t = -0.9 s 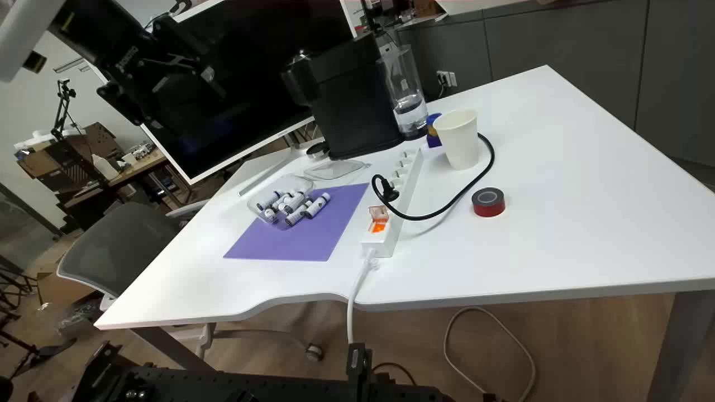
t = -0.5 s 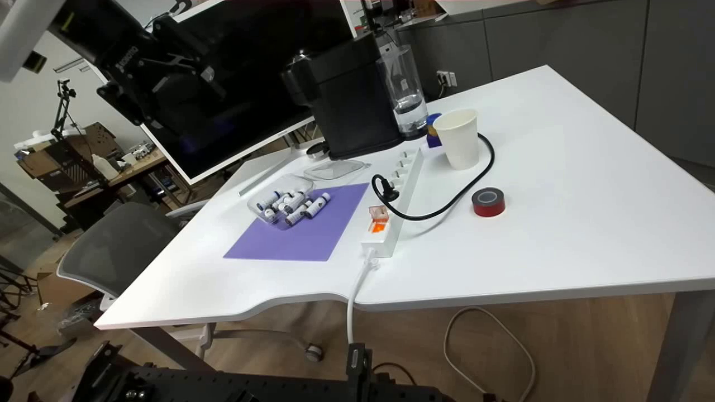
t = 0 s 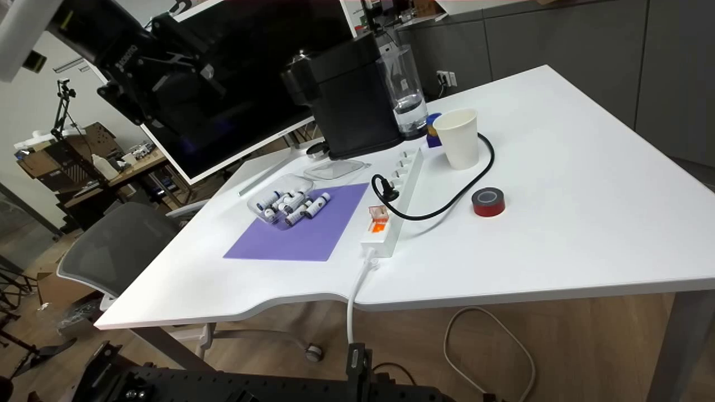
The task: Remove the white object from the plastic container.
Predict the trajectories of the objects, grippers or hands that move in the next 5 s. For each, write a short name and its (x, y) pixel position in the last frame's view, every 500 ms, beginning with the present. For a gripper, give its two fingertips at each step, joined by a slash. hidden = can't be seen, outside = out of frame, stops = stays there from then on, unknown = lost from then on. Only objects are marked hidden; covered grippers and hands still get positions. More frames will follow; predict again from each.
black two-finger gripper: (179, 135)/(225, 94) (230, 126)/(266, 77) (269, 152)/(302, 120) (293, 175)/(325, 155) (290, 184)/(321, 166) (288, 192)/(317, 177) (286, 198)/(314, 183) (283, 201)/(312, 186) (281, 204)/(309, 188) (284, 203)/(309, 190) (286, 201)/(304, 194)

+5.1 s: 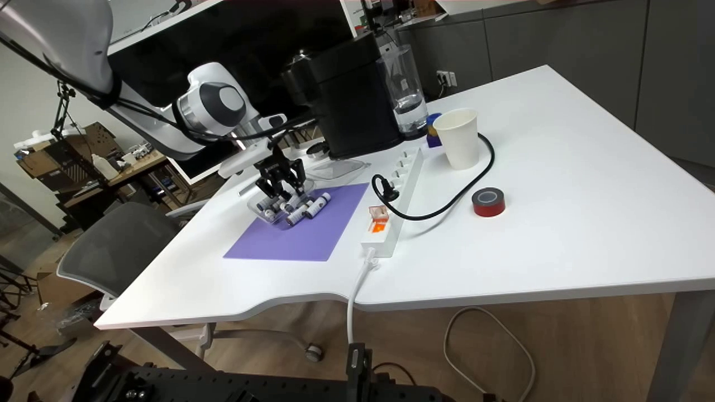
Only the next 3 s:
small white bottle with dark cap: (292, 202) (291, 198) (297, 174) (313, 167) (331, 196) (329, 215) (333, 220)
black two-finger gripper: (286, 201)/(302, 195) (285, 196)/(300, 191) (291, 171)/(306, 167) (307, 162)/(324, 159) (325, 191)/(342, 190) (322, 211)/(339, 210) (318, 211)/(343, 204)

